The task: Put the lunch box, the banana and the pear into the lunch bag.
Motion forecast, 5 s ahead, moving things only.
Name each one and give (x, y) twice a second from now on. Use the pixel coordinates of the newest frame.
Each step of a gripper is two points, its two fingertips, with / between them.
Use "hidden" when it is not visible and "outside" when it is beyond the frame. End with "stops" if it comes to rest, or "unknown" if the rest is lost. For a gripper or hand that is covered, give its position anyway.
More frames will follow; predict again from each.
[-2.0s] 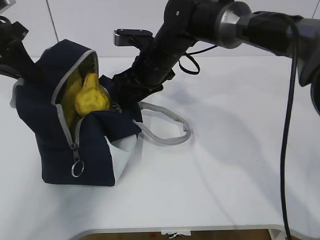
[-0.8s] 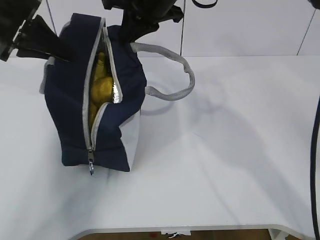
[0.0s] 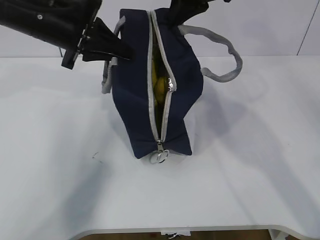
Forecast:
navy and white lunch bag: (156, 83) (165, 87) (170, 90) stops
robot's left gripper: (137, 56)/(138, 56) (150, 55)/(151, 54) (150, 56)/(157, 42) (134, 28)/(141, 12) (99, 21)/(111, 9) outside outside outside outside/(13, 78) outside/(3, 75) outside/(3, 75)
robot's right gripper: (173, 22)/(173, 22) (181, 27)/(182, 27) (169, 27)/(186, 29) outside outside outside (264, 35)/(281, 34) (236, 57)/(251, 55) (196, 78)/(210, 72) (190, 145)/(202, 136) (165, 164)/(177, 154)

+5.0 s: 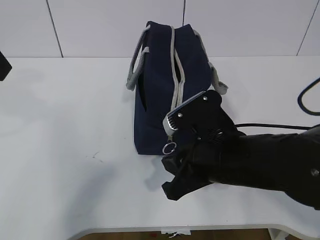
robot's right gripper: (165, 164)/(177, 154) (163, 171)/(174, 160) (156, 172)/(170, 165) (164, 165)/(177, 160) (176, 158)/(189, 150) (170, 169)/(182, 161) (170, 168)/(182, 161) (163, 158)/(175, 152) (152, 154)/(164, 148) (154, 156)/(166, 151) (159, 154)/(169, 149)

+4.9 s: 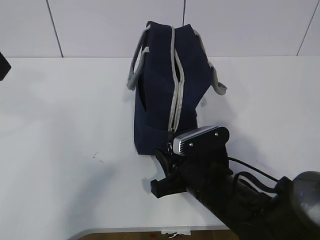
navy and white lunch bag: (169, 91) (169, 91) (169, 91) (169, 91) (169, 90) (167, 90) (164, 87) (161, 85) (158, 82) (155, 80) (153, 83)
robot's left gripper: outside/(3, 75) outside/(3, 75) outside/(3, 75) outside/(3, 75) outside/(2, 75) outside/(2, 75) outside/(4, 84) outside/(5, 98) (6, 106)/(23, 110) (43, 107)/(58, 111) (65, 105)/(79, 109)
robot's right gripper: (158, 154)/(170, 149) (160, 153)/(168, 150) (168, 152)/(168, 152) (165, 147)/(165, 147) (167, 136)/(167, 136) (172, 136)/(172, 136) (156, 116)/(156, 116) (142, 96)/(142, 96) (138, 69)/(138, 69) (138, 46)/(138, 45) (141, 52)/(141, 52)

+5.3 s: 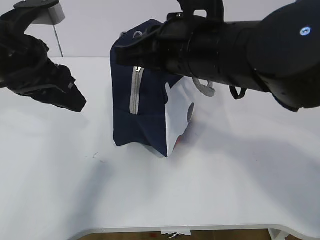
navy and white lunch bag: (150, 87) (154, 80) (154, 76) (154, 74) (156, 74) (154, 81) (150, 93) (150, 95) (148, 95) (145, 96) (142, 97)
robot's left gripper: (73, 103)/(86, 107) (78, 100)/(91, 105) (108, 95)/(120, 98) (114, 80)/(132, 84) (128, 77)/(142, 80) (140, 87)/(140, 87) (127, 108)/(127, 109) (125, 107)/(125, 107) (122, 103)/(122, 103) (118, 104)/(118, 104) (116, 101)/(117, 101)
robot's right gripper: (138, 46)/(138, 46) (148, 27)/(148, 27) (146, 22)/(146, 22) (147, 20)/(147, 20) (147, 22)/(147, 22) (147, 23)/(147, 23) (150, 21)/(150, 21) (179, 15)/(179, 15) (175, 10)/(175, 10) (157, 13)/(157, 13) (165, 14)/(165, 14)

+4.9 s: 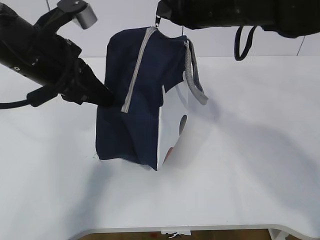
navy and white lunch bag: (143, 97) (140, 99) (138, 101) (137, 107) (131, 118) (127, 127) (124, 130) (123, 130) (121, 125) (117, 110) (113, 95)
robot's left gripper: (117, 102)/(117, 102) (112, 101)/(112, 101) (106, 97)/(106, 98) (99, 97)/(99, 97) (93, 115)/(95, 118) (72, 100)/(84, 108) (78, 44)/(93, 48) (123, 54)/(137, 54) (136, 61)/(137, 61) (133, 46)/(133, 46) (128, 28)/(128, 28)
robot's right gripper: (162, 12)/(162, 12) (171, 26)/(171, 26) (192, 24)/(192, 24) (194, 42)/(194, 42) (183, 48)/(183, 48) (174, 37)/(174, 37) (166, 33)/(166, 33) (165, 34)/(165, 34) (166, 33)/(166, 33) (169, 31)/(169, 31) (175, 31)/(175, 31)

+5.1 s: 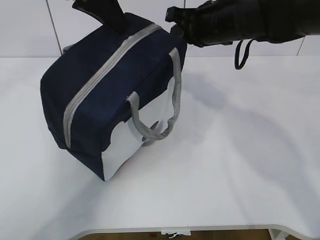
navy and white lunch bag: (113, 93) (109, 96) (108, 97) (111, 103) (110, 106) (109, 108) (107, 109) (105, 108) stops
robot's left gripper: (127, 27)/(127, 27) (125, 25)/(125, 25) (125, 25)/(125, 25) (132, 42)/(132, 42) (134, 48)/(134, 48) (129, 47)/(136, 50) (115, 47)/(127, 53) (112, 48)/(124, 53) (87, 26)/(103, 30) (36, 3)/(56, 8) outside
robot's right gripper: (175, 36)/(175, 36) (176, 51)/(176, 51) (174, 58)/(174, 58) (175, 59)/(175, 59) (170, 57)/(181, 61) (171, 42)/(187, 44) (165, 40)/(180, 35) (179, 52)/(193, 46) (212, 57)/(229, 50) (243, 41)/(264, 36) (290, 38)/(313, 30)

